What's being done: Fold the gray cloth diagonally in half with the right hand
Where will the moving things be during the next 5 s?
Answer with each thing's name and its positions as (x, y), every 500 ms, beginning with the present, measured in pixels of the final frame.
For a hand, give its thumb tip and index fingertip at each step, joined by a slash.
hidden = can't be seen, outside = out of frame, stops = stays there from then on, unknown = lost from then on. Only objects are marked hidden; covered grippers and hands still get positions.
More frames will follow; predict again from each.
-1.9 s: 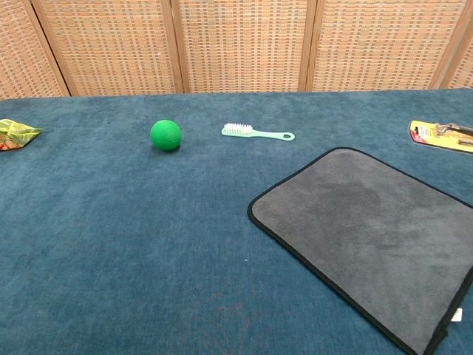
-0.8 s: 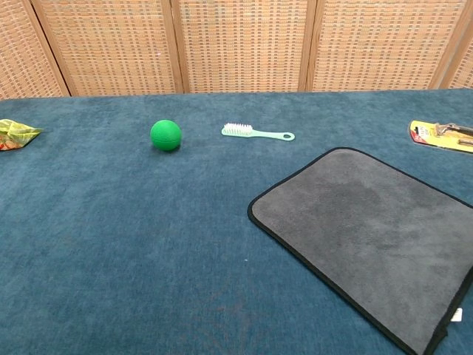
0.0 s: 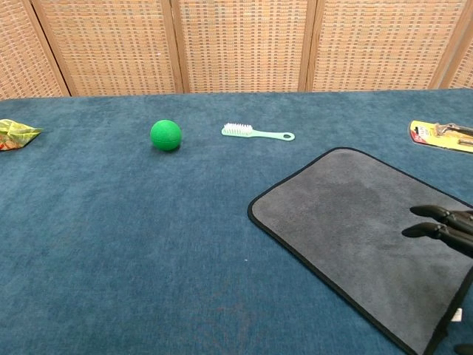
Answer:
right robot hand: (455, 348)/(402, 233) (442, 354)/(395, 253) (438, 354)/(394, 258) (432, 354)/(390, 261) (424, 353)/(384, 258) (417, 344)/(380, 255) (418, 334)/(383, 259) (420, 327)/(396, 276) (426, 324)/(415, 293) (427, 313)/(424, 294) (419, 291)/(421, 282)

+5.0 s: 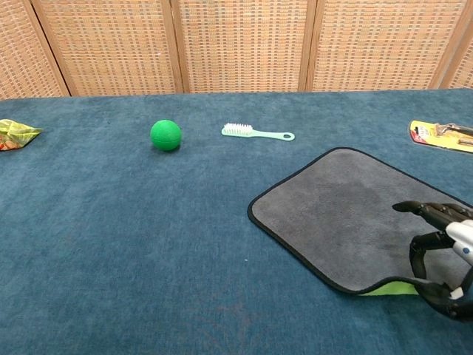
gray cloth with green underside: (380, 229) (376, 226) (372, 218) (370, 211) (368, 204) (367, 199) (367, 193) (365, 190) (361, 187) (361, 184) (362, 181)
right robot hand: (419, 291)/(421, 282) (403, 255)/(402, 228) (376, 228)/(373, 208) (361, 195)/(358, 176) (359, 178)/(357, 158) (363, 169)/(362, 149) (367, 158)/(366, 139) (366, 154)/(364, 136) (355, 150)/(354, 133) (353, 145)/(352, 129) (354, 141)/(353, 125)

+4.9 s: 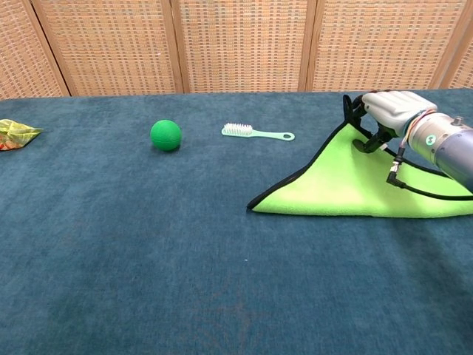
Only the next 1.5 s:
right robot hand: (354, 141)/(353, 125) (353, 139)/(354, 123) (356, 146)/(349, 111) (372, 152)/(357, 99)

